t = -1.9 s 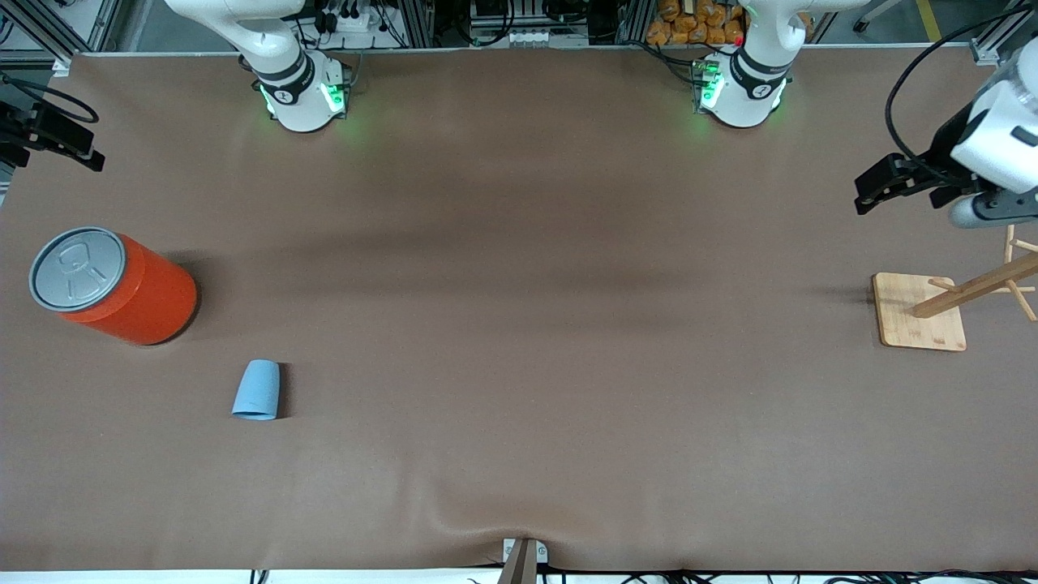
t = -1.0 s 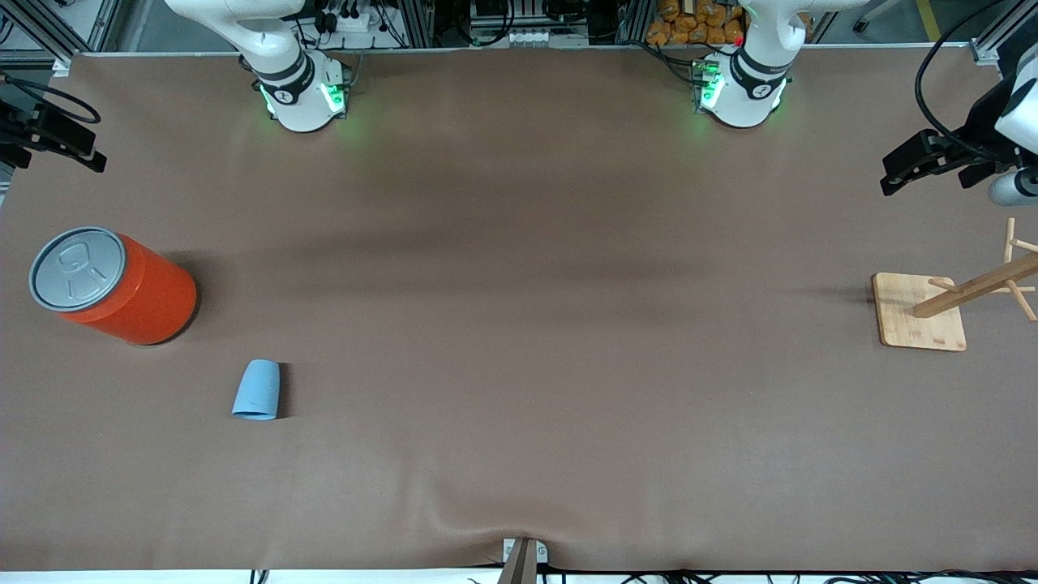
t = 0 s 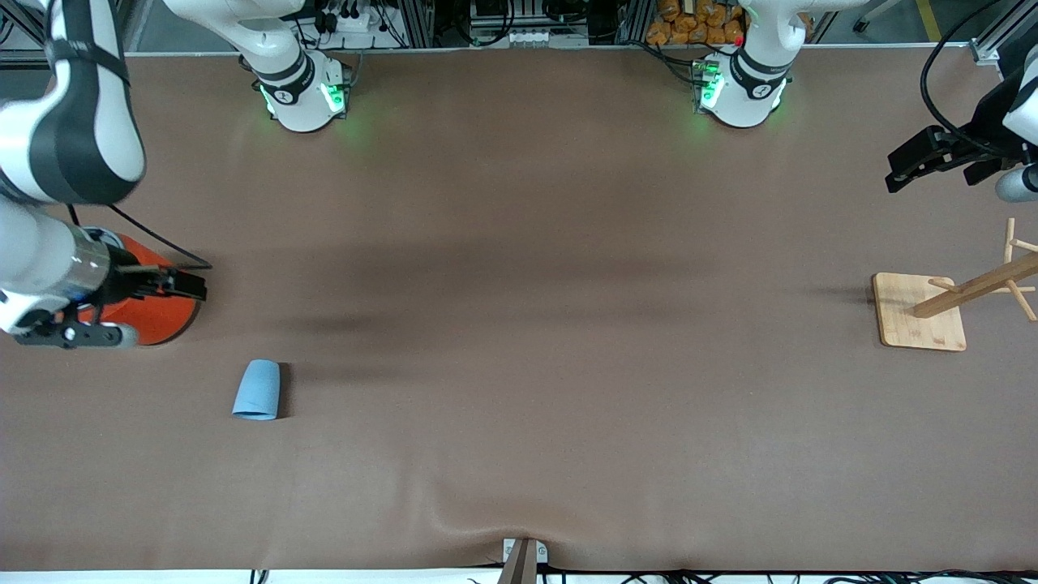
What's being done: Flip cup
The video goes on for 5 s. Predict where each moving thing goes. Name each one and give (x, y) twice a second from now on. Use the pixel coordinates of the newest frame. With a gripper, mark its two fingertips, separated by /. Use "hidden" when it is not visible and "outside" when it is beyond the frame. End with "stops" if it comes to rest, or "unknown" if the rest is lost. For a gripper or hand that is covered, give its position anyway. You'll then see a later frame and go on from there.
robot's right gripper: (146, 294)/(202, 295) (162, 313)/(216, 313) (170, 322)/(223, 322) (186, 322)/(237, 323) (201, 326)/(249, 326) (215, 355)/(261, 352) (220, 371)/(264, 365) (222, 375)/(266, 367) (228, 383)/(271, 376) (224, 403)/(269, 395) (231, 399)/(274, 393)

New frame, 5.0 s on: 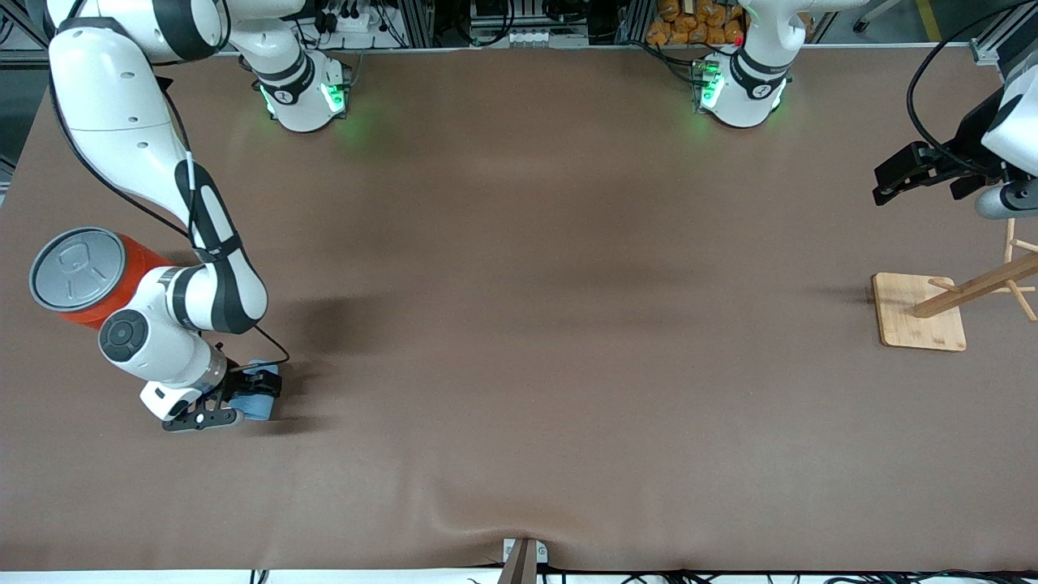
light blue cup: (255, 391) (256, 392) (251, 396) (266, 384) (318, 359) (413, 328) (494, 309) (525, 311) (535, 318) (542, 324) (545, 328)
robot's left gripper: (880, 199)/(950, 193) (879, 199)/(950, 193) (880, 200)/(951, 194) (881, 200)/(952, 194) (883, 203)/(954, 197) (885, 204)/(956, 197) (889, 204)/(960, 197) (889, 204)/(960, 197) (888, 204)/(959, 197) (859, 208)/(923, 205) (790, 233)/(841, 233)
robot's right gripper: (232, 398)/(274, 392) (241, 394)/(278, 389) (235, 399)/(271, 392) (232, 388)/(271, 372) (297, 366)/(331, 337) (387, 344)/(413, 308) (491, 319)/(503, 280) (514, 331)/(516, 294) (535, 335)/(534, 301) (538, 343)/(537, 310) (537, 349)/(536, 308)

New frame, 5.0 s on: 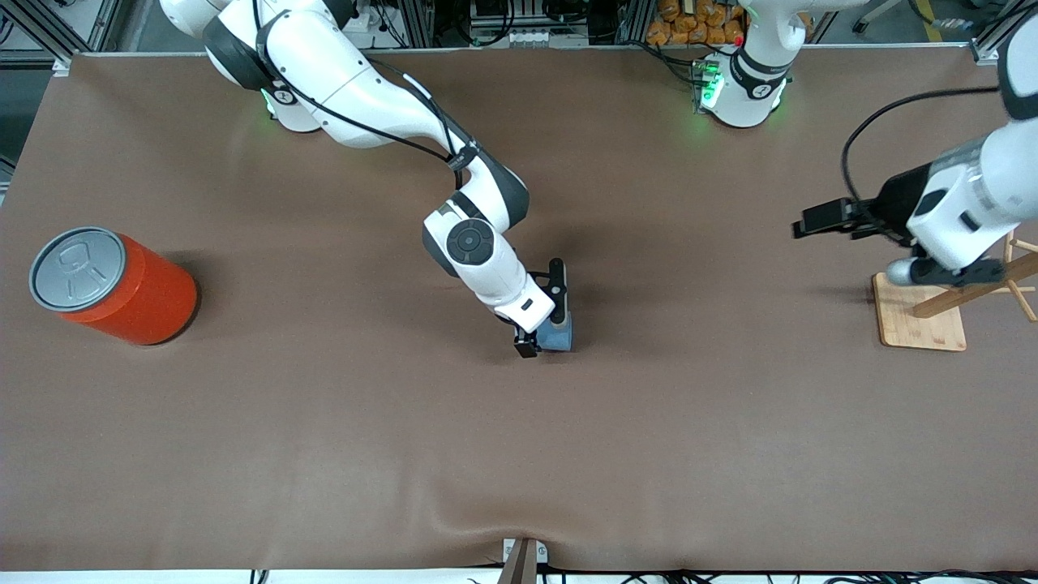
light blue cup: (545, 328) (545, 328) (545, 328) (545, 328) (545, 328) (546, 328) (546, 328) (591, 344) (662, 357) (751, 358) (765, 346)
robot's left gripper: (795, 231)/(847, 232) (718, 283)/(748, 285) (659, 307)/(671, 309) (622, 312)/(635, 318) (596, 324)/(607, 330) (566, 324)/(578, 328) (547, 321)/(553, 323) (568, 341)/(569, 342) (680, 369)/(681, 368) (762, 368)/(764, 367) (745, 347)/(747, 346)
robot's right gripper: (537, 349)/(536, 308) (535, 351)/(537, 310) (530, 344)/(544, 303) (497, 336)/(525, 299) (405, 362)/(442, 329) (285, 358)/(327, 331) (173, 302)/(226, 278) (71, 256)/(133, 243) (15, 228)/(83, 219) outside/(26, 195) (5, 187)/(75, 187)

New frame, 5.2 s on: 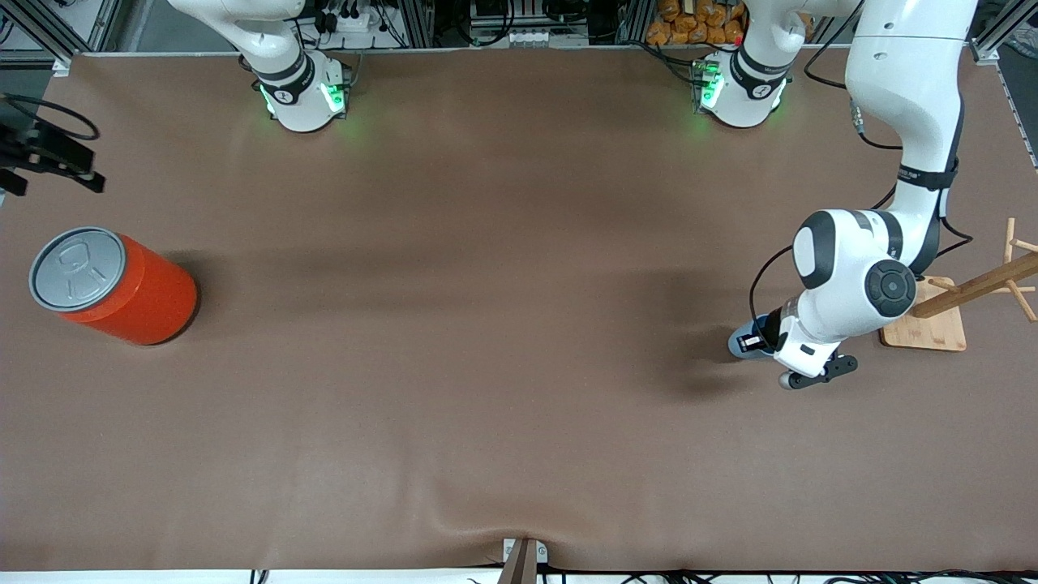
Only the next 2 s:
robot's left gripper: (744, 348)/(751, 345) (773, 348)/(816, 337) (870, 292)/(931, 280) (883, 235)/(947, 224) (898, 234)/(961, 222)

